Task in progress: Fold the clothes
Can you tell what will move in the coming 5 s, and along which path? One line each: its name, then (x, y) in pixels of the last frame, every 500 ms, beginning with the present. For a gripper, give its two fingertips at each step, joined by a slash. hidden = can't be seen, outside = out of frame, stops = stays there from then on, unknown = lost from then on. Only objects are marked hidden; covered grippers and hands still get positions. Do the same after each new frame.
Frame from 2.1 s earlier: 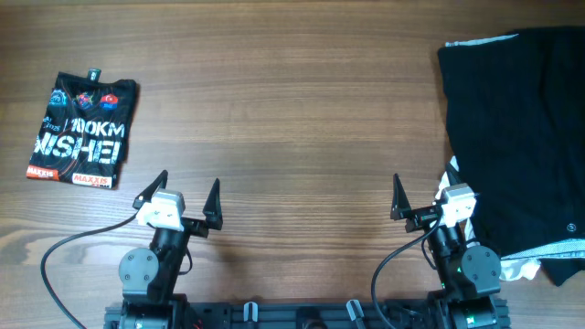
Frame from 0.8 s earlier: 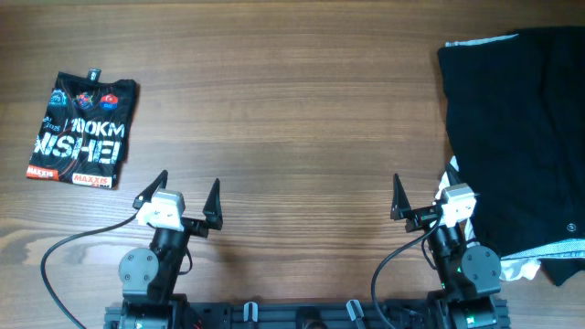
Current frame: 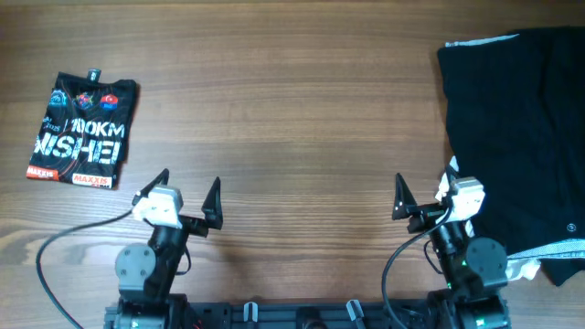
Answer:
black shorts: (519, 144) (519, 144) (519, 144) (519, 144) (521, 141) (471, 133) (440, 129) (409, 130) (374, 136) (262, 154) (295, 142)
robot's left gripper: (169, 170)/(217, 179) (173, 147)/(219, 149) (173, 147)/(219, 148) (175, 145)/(220, 145) (174, 144)/(220, 143) (174, 144)/(220, 143) (204, 138)/(244, 142) (319, 188)/(351, 194) (295, 181)/(295, 181) (157, 134)/(157, 134) (162, 113)/(162, 113)
robot's right gripper: (398, 175)/(445, 167) (383, 143)/(428, 140) (436, 99)/(475, 107) (448, 108)/(464, 112) (460, 75)/(460, 75) (321, 56)/(338, 54) (362, 148)/(406, 148) (418, 153)/(462, 170) (418, 153)/(462, 170) (393, 160)/(435, 171) (380, 157)/(382, 158)

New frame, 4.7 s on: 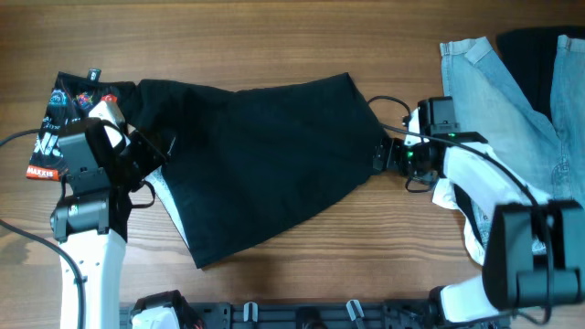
black shorts: (252, 156) (323, 132) (324, 156) (306, 184) (311, 184) (315, 184) (330, 168) (341, 152) (337, 152) (320, 158) (298, 167)
robot's left gripper: (158, 136)/(158, 136) (205, 70)/(205, 70) (175, 147)/(175, 147) (149, 150)/(171, 131) (211, 187)/(243, 173) (218, 206)/(253, 194) (220, 200)/(254, 188) (221, 192)/(256, 180) (256, 222)/(276, 219) (202, 204)/(202, 204) (200, 211)/(200, 211)
robot's right gripper: (373, 159)/(408, 169) (448, 109)/(450, 110) (472, 171)/(478, 175) (452, 179)/(479, 197) (324, 109)/(358, 103) (282, 113)/(307, 113) (324, 94)/(324, 94) (375, 111)/(408, 119) (404, 145)/(444, 158) (398, 177)/(441, 193) (368, 234)/(402, 255)

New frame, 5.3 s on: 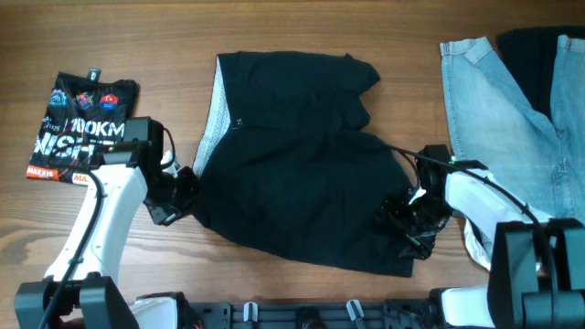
black shorts: (297, 167) (292, 137) (294, 144) (296, 150) (295, 145) (290, 113) (296, 81) (308, 56) (309, 63) (302, 92) (297, 118)
robot's left gripper: (200, 208)/(200, 208) (201, 175)/(201, 175) (215, 180)/(215, 180) (197, 213)/(206, 208) (188, 232)/(224, 207) (193, 160)/(193, 160) (119, 63)/(120, 62) outside outside (206, 141)/(207, 141) (203, 197)/(203, 197)
robot's right gripper: (371, 226)/(399, 251) (377, 149)/(406, 167) (379, 194)/(410, 214) (395, 213)/(396, 213) (397, 212)/(398, 213) (416, 154)/(417, 154) (512, 72)/(513, 73) outside/(463, 0) outside (421, 153)/(422, 153) (412, 209)/(413, 209)

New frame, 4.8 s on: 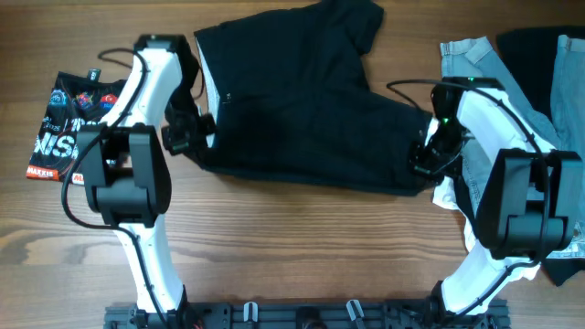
black shorts: (300, 109) (292, 131) (291, 141) (291, 146) (292, 146) (292, 146) (279, 147) (270, 152) (267, 156) (269, 157) (274, 161)
robot's left gripper: (205, 167)/(205, 167) (195, 221)/(195, 221) (162, 182)/(190, 169) (196, 132)/(212, 124) (212, 133)/(223, 128) (218, 130)/(218, 130) (196, 118)/(196, 118) (171, 154)/(171, 154) (170, 160)/(170, 160) stops
robot's right gripper: (416, 191)/(417, 191) (408, 226)/(409, 226) (408, 200)/(424, 208) (405, 191)/(421, 199) (405, 191)/(421, 199) (405, 191)/(421, 199) (405, 191)/(421, 199) (388, 148)/(408, 155) (309, 88)/(331, 90) (304, 108)/(304, 108) (366, 87)/(377, 89)

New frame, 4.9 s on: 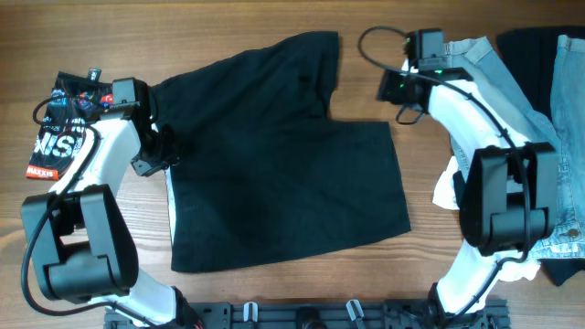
black shorts: (274, 161) (275, 160) (276, 159) (279, 158) (284, 159) (280, 158) (277, 157) (276, 152) (275, 145) (275, 140) (275, 136)
robot's left gripper: (171, 160)/(171, 160) (171, 161)/(171, 161) (171, 161)/(171, 161) (171, 161)/(171, 161) (172, 162)/(172, 162) (171, 150)/(172, 150) (170, 163)/(170, 163) (183, 187)/(188, 184) (182, 139)/(185, 137) (170, 189)/(209, 166) (172, 250)/(203, 215)
robot's right gripper: (380, 88)/(401, 93) (320, 82)/(322, 82) (362, 85)/(363, 85) (348, 107)/(358, 108) (373, 112)/(386, 113) (411, 98)/(429, 100) (394, 135)/(413, 139) (375, 166)/(386, 169) (373, 115)/(383, 119) (384, 147)/(422, 168) (381, 202)/(411, 234)

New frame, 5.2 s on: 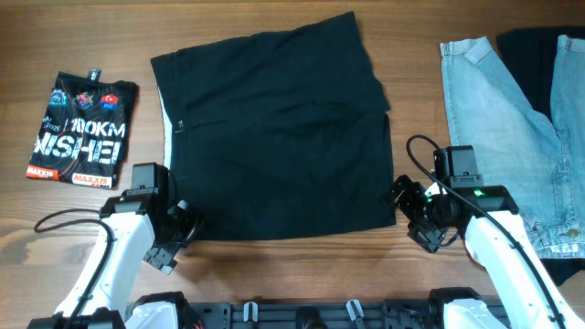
black shorts: (275, 136) (275, 136) (275, 136) (274, 138) (283, 125) (296, 119) (287, 123) (284, 117) (280, 121) (293, 133) (306, 144)
robot's left gripper: (177, 260)/(201, 226) (175, 247)/(184, 231) (180, 234)/(180, 233) (179, 238)/(179, 238) (171, 209)/(171, 209) (178, 197)/(178, 197) (167, 151)/(167, 151) (152, 126)/(161, 111) (150, 165)/(164, 145) (168, 177)/(189, 159) (214, 157)/(237, 147)
robot's right gripper: (380, 200)/(409, 232) (380, 201)/(409, 233) (379, 202)/(408, 233) (373, 214)/(389, 231) (401, 187)/(402, 188) (441, 122)/(442, 123) (375, 66)/(376, 66) (350, 37)/(377, 41) (365, 108)/(385, 111) (395, 158)/(419, 165) (340, 128)/(351, 127)

